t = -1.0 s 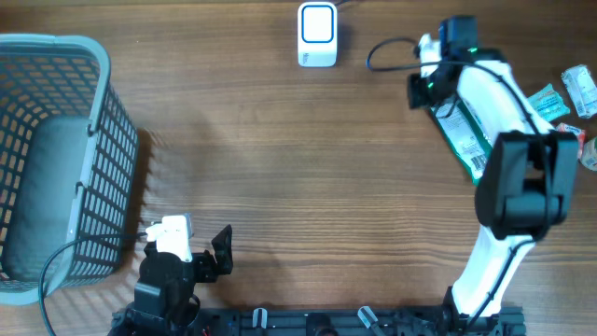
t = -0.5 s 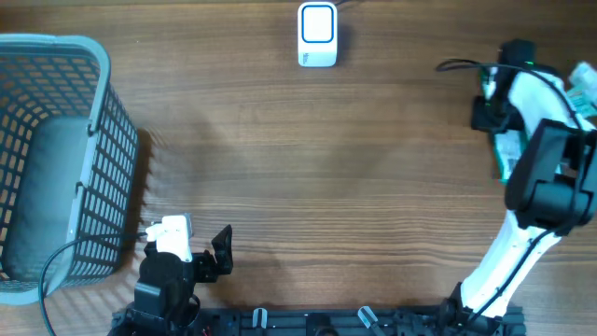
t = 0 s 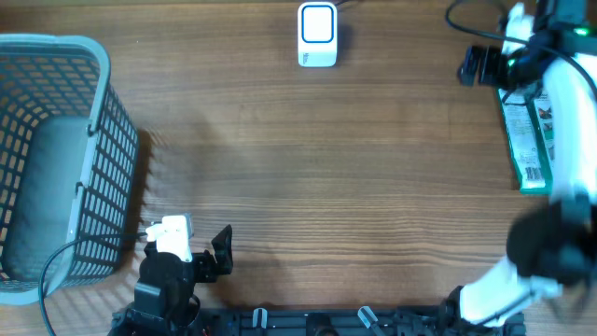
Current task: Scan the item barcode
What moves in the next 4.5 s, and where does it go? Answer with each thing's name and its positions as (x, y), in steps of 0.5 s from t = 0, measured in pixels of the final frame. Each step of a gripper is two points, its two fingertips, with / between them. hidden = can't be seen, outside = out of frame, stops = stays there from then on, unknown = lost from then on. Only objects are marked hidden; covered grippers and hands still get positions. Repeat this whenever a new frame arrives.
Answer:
robot's left gripper: (183, 229)/(228, 228) (183, 229)/(228, 228) (183, 229)/(228, 228) (183, 229)/(228, 228) (183, 229)/(228, 228) (153, 184)/(201, 178) (147, 180)/(198, 175) (147, 180)/(197, 174) (142, 182)/(192, 174) (142, 182)/(192, 174)
robot's right gripper: (460, 70)/(507, 78) (528, 168)/outside (468, 184)/(552, 161) (443, 166)/(491, 166) (445, 168)/(490, 172) stops

